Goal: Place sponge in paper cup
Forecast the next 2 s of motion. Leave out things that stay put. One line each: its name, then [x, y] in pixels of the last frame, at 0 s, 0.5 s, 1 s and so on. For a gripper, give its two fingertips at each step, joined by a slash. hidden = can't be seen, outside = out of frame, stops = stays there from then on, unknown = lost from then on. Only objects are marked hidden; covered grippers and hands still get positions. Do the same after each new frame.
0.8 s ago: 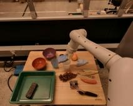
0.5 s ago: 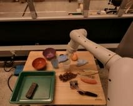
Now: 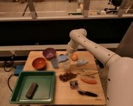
blue sponge: [63, 59] [64, 59] [65, 59] stops
robot's right gripper: [68, 57]/[67, 56] [68, 57]/[68, 56] [70, 57]/[70, 56] [71, 58]/[70, 56] [74, 62]/[68, 54]

